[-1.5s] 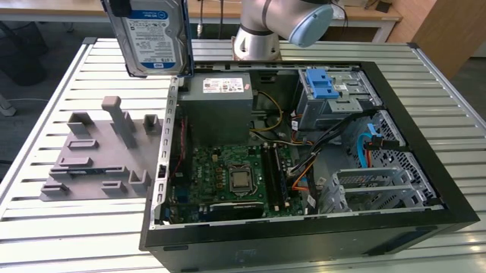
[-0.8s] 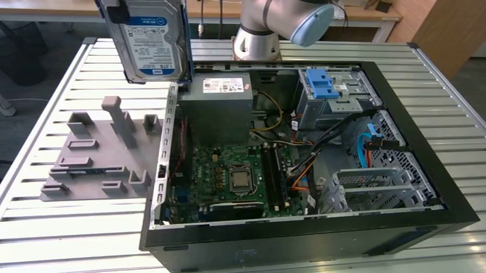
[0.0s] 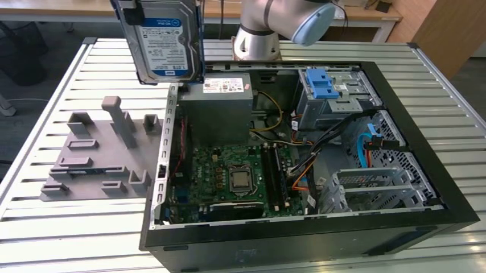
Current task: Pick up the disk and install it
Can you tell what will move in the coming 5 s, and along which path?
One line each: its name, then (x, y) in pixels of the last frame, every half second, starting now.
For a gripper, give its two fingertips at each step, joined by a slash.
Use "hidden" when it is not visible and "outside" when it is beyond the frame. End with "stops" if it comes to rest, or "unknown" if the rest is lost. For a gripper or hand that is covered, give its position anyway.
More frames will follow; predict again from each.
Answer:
hard disk in blue caddy: (161, 39) (162, 39) (163, 39) (163, 39) (166, 39) (174, 39) (177, 39) (180, 40) (184, 42) (189, 44) (193, 46)
gripper: (142, 15)/(139, 25) (145, 15)/(141, 25) (145, 15)/(142, 25) (145, 15)/(142, 25) (148, 15)/(145, 25) (157, 16)/(154, 25) (161, 16)/(158, 25) (160, 18)/(158, 27) (160, 21)/(157, 31) (162, 23)/(160, 33) (173, 23)/(171, 34)

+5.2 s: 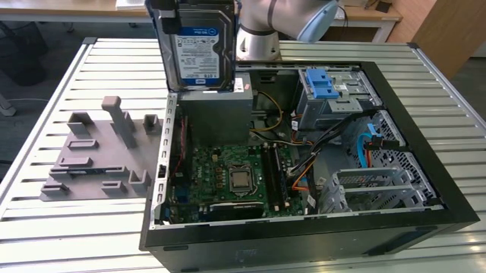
hard disk in blue caddy: (194, 46) (203, 47) (207, 49) (208, 52) (211, 55) (221, 55) (229, 55) (231, 55) stops
gripper: (177, 24)/(176, 34) (186, 24)/(185, 34) (188, 26)/(186, 36) (188, 29)/(187, 40) (190, 32)/(189, 43) (201, 33)/(200, 44) (209, 34)/(209, 45) (210, 34)/(210, 45) (210, 34)/(210, 45) (210, 34)/(210, 45) (215, 34)/(216, 45)

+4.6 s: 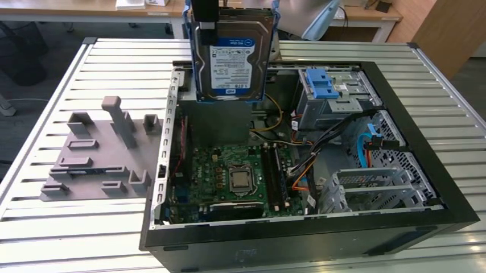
hard disk in blue caddy: (232, 55) (235, 57) (239, 58) (242, 59) (250, 60) (257, 61) (265, 63) (270, 65) (274, 67) stops
gripper: (210, 34)/(210, 45) (217, 34)/(217, 45) (219, 35)/(219, 47) (221, 38)/(221, 49) (227, 39)/(228, 50) (236, 39)/(237, 50) (243, 41)/(245, 52) (248, 44)/(250, 56) (251, 45)/(253, 56) stops

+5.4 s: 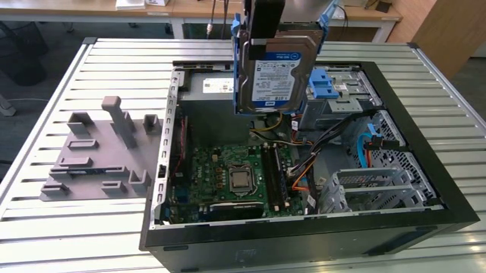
hard disk in blue caddy: (278, 69) (278, 69) (278, 70) (279, 72) (280, 80) (285, 85) (290, 89) (296, 93) (302, 96) (307, 99) (312, 101)
gripper: (254, 47)/(256, 59) (254, 47)/(256, 59) (254, 47)/(256, 59) (255, 50)/(257, 63) (256, 58)/(259, 71) (258, 65)/(261, 79) (267, 66)/(270, 80) (275, 68)/(278, 82) (276, 75)/(280, 90) (278, 82)/(282, 98) (282, 83)/(287, 99)

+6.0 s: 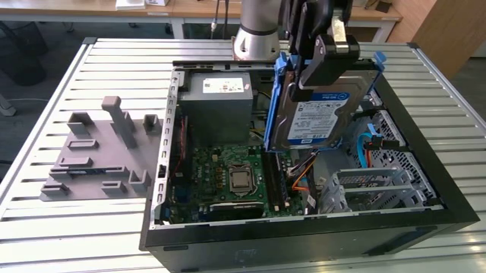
hard disk in blue caddy: (322, 105) (325, 110) (328, 114) (333, 117) (338, 120) (343, 123) (347, 125) (351, 127) (355, 129) (362, 131) (371, 132)
gripper: (295, 83)/(300, 99) (296, 87)/(301, 103) (299, 92)/(304, 108) (305, 94)/(311, 110) (311, 96)/(316, 113) (313, 101)/(319, 118) (319, 103)/(325, 121) (324, 105)/(330, 123) (325, 108)/(332, 125) (331, 110)/(338, 128) (342, 110)/(349, 128)

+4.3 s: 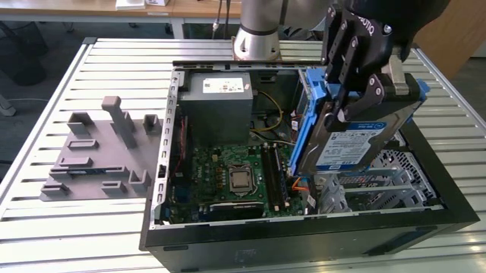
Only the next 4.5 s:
hard disk in blue caddy: (358, 131) (368, 132) (374, 132) (378, 133) (383, 134) (388, 135) (393, 136) (397, 136) stops
gripper: (328, 109)/(335, 127) (338, 110)/(345, 128) (346, 110)/(354, 128) (349, 111)/(357, 129) (353, 113)/(361, 131) (360, 114)/(368, 132) (367, 116)/(375, 133) (371, 116)/(380, 133) stops

